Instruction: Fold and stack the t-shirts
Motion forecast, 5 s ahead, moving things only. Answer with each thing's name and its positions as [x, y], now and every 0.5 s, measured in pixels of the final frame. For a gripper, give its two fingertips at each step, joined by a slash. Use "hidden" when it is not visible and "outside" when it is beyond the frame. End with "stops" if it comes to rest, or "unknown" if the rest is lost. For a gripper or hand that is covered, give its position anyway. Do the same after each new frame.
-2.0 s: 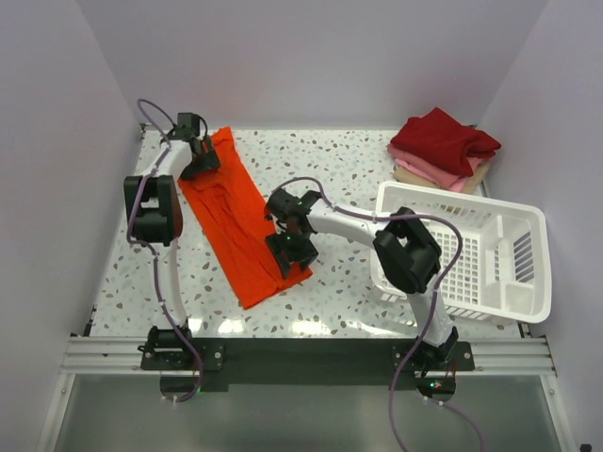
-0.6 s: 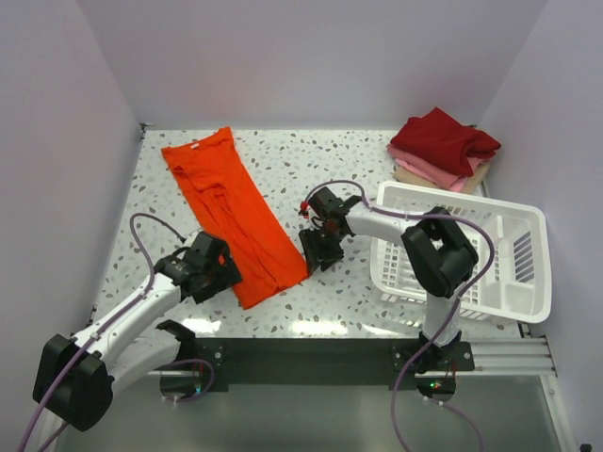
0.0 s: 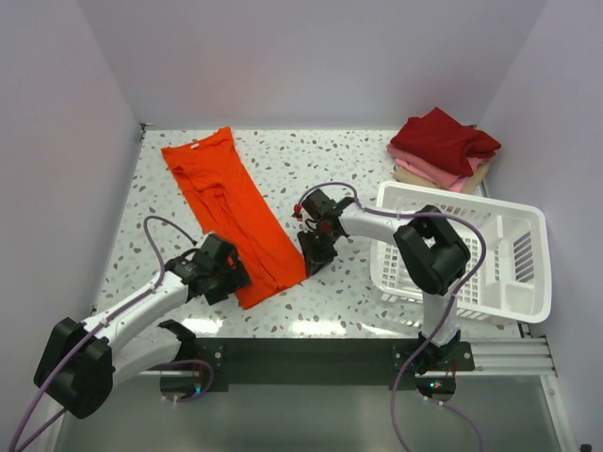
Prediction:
orange t-shirt: [236, 218] [236, 218] [236, 218] [237, 220] [233, 215] [228, 204] [225, 199] [223, 196] [221, 191] stops
robot's left gripper: [229, 296]/[251, 283] [238, 301]/[254, 292] [246, 304]/[251, 301] [245, 306]/[245, 306] [250, 292]/[250, 292] [232, 252]/[232, 252] [213, 240]/[213, 240] [204, 231]/[204, 231] [191, 206]/[191, 206] [174, 207]/[197, 190] [188, 239]/[211, 221]
robot's right gripper: [307, 275]/[310, 274] [306, 275]/[309, 274] [303, 275]/[306, 275] [308, 277]/[308, 277] [304, 265]/[304, 265] [275, 232]/[275, 232] [265, 213]/[265, 213] [256, 204]/[256, 204] [244, 188]/[244, 188] [237, 173]/[261, 176] [260, 199]/[282, 199]

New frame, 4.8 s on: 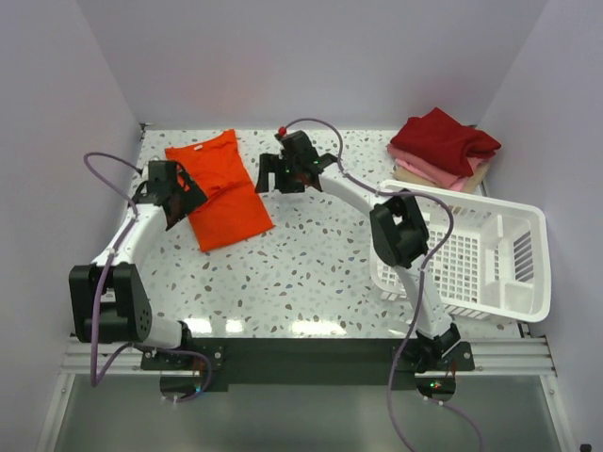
orange t-shirt: [220, 189] [220, 189] [220, 189] [220, 191] [221, 193] [237, 205] [251, 226] [255, 238] stops
robot's left gripper: [179, 219]/[202, 200] [200, 248]/[221, 234] [197, 253]/[218, 240] [206, 252]/[211, 250] [214, 252]/[216, 251] [229, 263]/[231, 262] [249, 292]/[251, 292] [238, 294]/[266, 285] [236, 268]/[258, 257] [245, 260]/[265, 251] [241, 262]/[261, 253]
robot's right gripper: [255, 191]/[279, 191] [265, 218]/[284, 217] [259, 228]/[276, 226] [264, 228]/[271, 227] [270, 232]/[270, 232] [288, 246]/[288, 246] [322, 271]/[322, 271] [325, 265]/[327, 264] [287, 262]/[295, 260] [282, 270]/[290, 269] [285, 275]/[292, 274]

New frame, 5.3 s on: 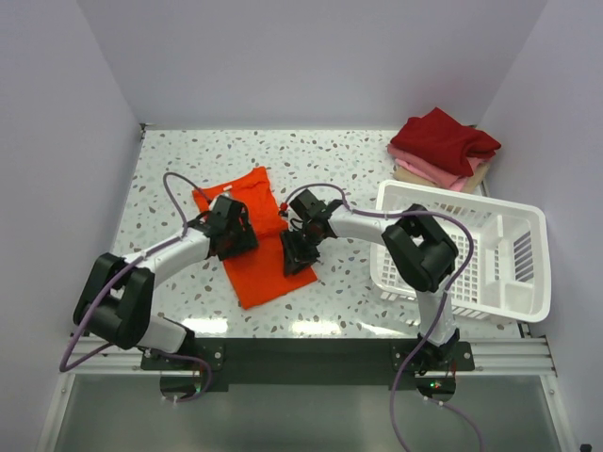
orange t-shirt: [255, 238] [255, 238] [258, 239] [260, 240] [260, 240] [260, 240] [260, 240] [261, 240] [267, 241] [283, 245] [292, 239]
robot's left gripper: [236, 253]/[256, 244] [222, 221]/[242, 213] [234, 243]/[256, 237] [243, 298]/[266, 293] [247, 306]/[269, 300] [247, 307]/[270, 300] [247, 313]/[269, 308] [254, 309]/[262, 308] [264, 307]/[264, 307] [282, 305]/[282, 305] [281, 272]/[281, 272]
robot's right gripper: [285, 276]/[292, 275] [286, 276]/[292, 275] [295, 274]/[307, 271] [317, 262]/[331, 258] [322, 274]/[333, 272] [315, 278]/[321, 276] [318, 278]/[319, 277] [318, 278]/[319, 277] [324, 281]/[325, 281] [343, 281]/[344, 280] [334, 229]/[336, 228]

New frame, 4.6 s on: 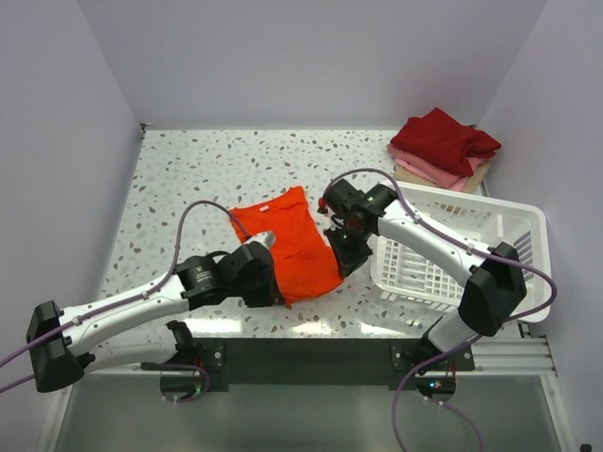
orange t-shirt: [285, 246] [293, 238] [289, 238] [284, 235] [280, 233] [280, 233] [280, 233] [285, 233] [287, 233] [291, 219] [312, 176]
robot's left gripper: [285, 301]/[285, 301] [277, 267]/[277, 267] [262, 251]/[262, 251] [220, 228]/[247, 210] [225, 232]/[252, 216] [238, 249]/[262, 233] [241, 254]/[262, 241] [253, 249]/[262, 243] [260, 243]/[268, 239] [250, 240]/[271, 229] [239, 209]/[263, 200]
robot's right gripper: [342, 276]/[343, 276] [332, 223]/[333, 223] [312, 207]/[314, 207] [281, 188]/[310, 184] [305, 175]/[331, 177] [303, 192]/[325, 193] [296, 210]/[318, 209] [292, 220]/[314, 217] [285, 232]/[296, 229] [295, 220]/[296, 220] [317, 158]/[318, 158]

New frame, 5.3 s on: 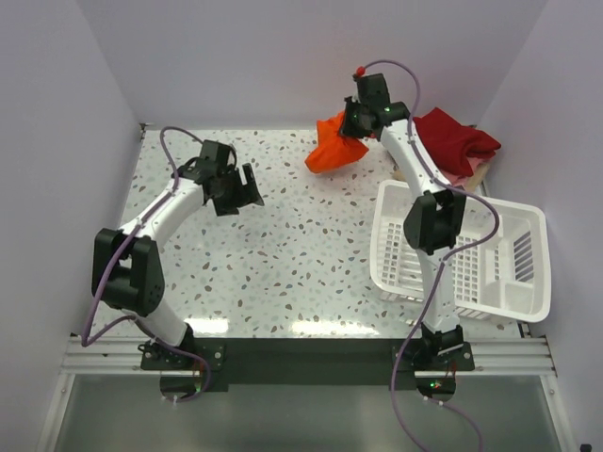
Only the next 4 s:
orange t-shirt: [337, 143] [377, 126] [417, 109] [436, 112] [442, 130] [445, 134] stops
robot's left gripper: [240, 212]/[263, 202] [240, 213]/[262, 203] [241, 208]/[262, 198] [238, 210]/[260, 200] [237, 210]/[261, 200] [228, 197]/[254, 188] [218, 195]/[247, 186] [225, 194]/[252, 187] [226, 194]/[253, 187]
robot's right gripper: [341, 131]/[342, 131] [393, 96]/[394, 97] [423, 88]/[424, 89] [438, 89]/[440, 90] [454, 91]/[485, 107] [409, 108]/[444, 116] [324, 190]/[355, 188] [313, 205]/[344, 204] [315, 206]/[346, 204]

